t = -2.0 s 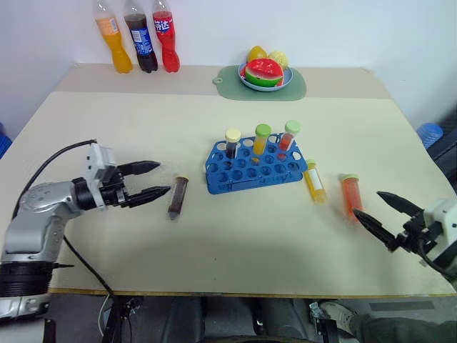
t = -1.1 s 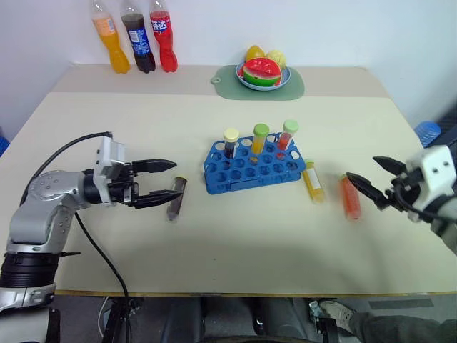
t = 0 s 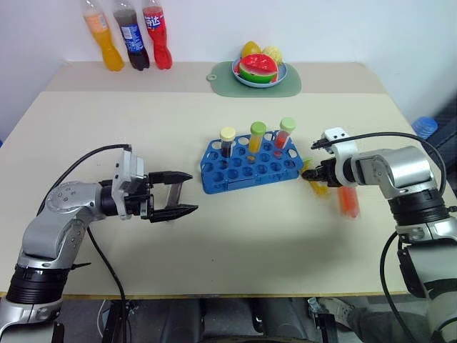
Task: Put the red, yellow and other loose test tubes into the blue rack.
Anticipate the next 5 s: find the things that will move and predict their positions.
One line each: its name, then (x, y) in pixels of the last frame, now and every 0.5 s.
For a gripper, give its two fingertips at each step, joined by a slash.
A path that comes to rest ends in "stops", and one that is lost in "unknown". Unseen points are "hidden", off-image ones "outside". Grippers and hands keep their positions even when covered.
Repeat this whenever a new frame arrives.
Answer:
yellow test tube with green cap: (315, 178) (341, 156) (315, 136) (298, 142) (290, 143) (308, 143) (317, 182) (332, 188) (351, 194) (348, 193) (339, 191)
red test tube with green cap: (351, 197) (355, 197) hidden (359, 197) (359, 197) (359, 197) (359, 197) (359, 197) (367, 198) stops
left gripper: (193, 177)/(199, 207) (194, 173)/(201, 202) (201, 169)/(207, 198) (204, 165)/(213, 194) (204, 165)/(214, 193) (206, 166)/(216, 195) (212, 169)/(220, 198) (213, 174)/(222, 204) (221, 174)/(228, 204) stops
right gripper: (301, 175)/(316, 171) (329, 152)/(343, 149) (306, 126)/(326, 127) (288, 132)/(307, 132) (281, 134)/(300, 132) (298, 136)/(317, 133) (304, 176)/(321, 171) (330, 166)/(356, 161) (358, 183)/(374, 182) (366, 187)/(382, 186) (358, 186)/(374, 184)

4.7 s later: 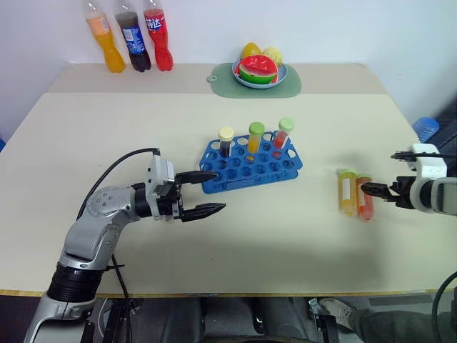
yellow test tube with green cap: (348, 193) (333, 190) (324, 188) stops
red test tube with green cap: (365, 198) (368, 193) (348, 178) (295, 146) (289, 141) (285, 135) (285, 136) (288, 141) (290, 149) stops
left gripper: (218, 175)/(227, 204) (217, 176)/(226, 205) (215, 175)/(224, 204) (212, 171)/(221, 199) (208, 171)/(219, 198) (206, 170)/(217, 197) (206, 170)/(217, 198) (205, 171)/(217, 198) (208, 171)/(220, 198) (218, 173)/(228, 200) (216, 176)/(227, 203)
right gripper: (360, 187)/(376, 186) (357, 186)/(373, 183) (334, 172)/(352, 167) (283, 138)/(302, 133) (278, 133)/(297, 129) (274, 126)/(293, 122) (275, 127)/(293, 124) (276, 133)/(298, 126) (283, 149)/(310, 130) (313, 174)/(337, 158) (309, 184)/(325, 177)

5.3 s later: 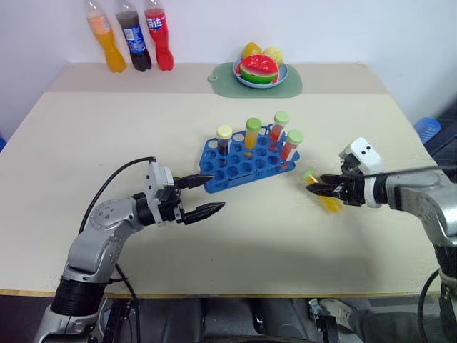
yellow test tube with green cap: (322, 191) (256, 152) (262, 141) (255, 145) (261, 156) stops
dark test tube with cream cap: (176, 197) (176, 197) (176, 197) (176, 197) (176, 197) (176, 197) (175, 198) (174, 197) (198, 180) (221, 162) (238, 154)
left gripper: (214, 177)/(226, 203) (210, 178)/(220, 204) (205, 176)/(216, 202) (201, 178)/(213, 203) (194, 167)/(207, 191) (190, 176)/(194, 190) (187, 184)/(181, 190) (184, 190)/(170, 189) (202, 172)/(199, 174) (221, 154)/(228, 158) (234, 145)/(247, 152)
right gripper: (306, 187)/(320, 177) (243, 147)/(261, 138) (251, 134)/(268, 128) (244, 139)/(261, 133) (241, 149)/(263, 129) (251, 174)/(269, 150) (261, 200)/(276, 171) (269, 219)/(282, 186) (276, 218)/(293, 190) (283, 216)/(304, 193) (288, 215)/(311, 194)

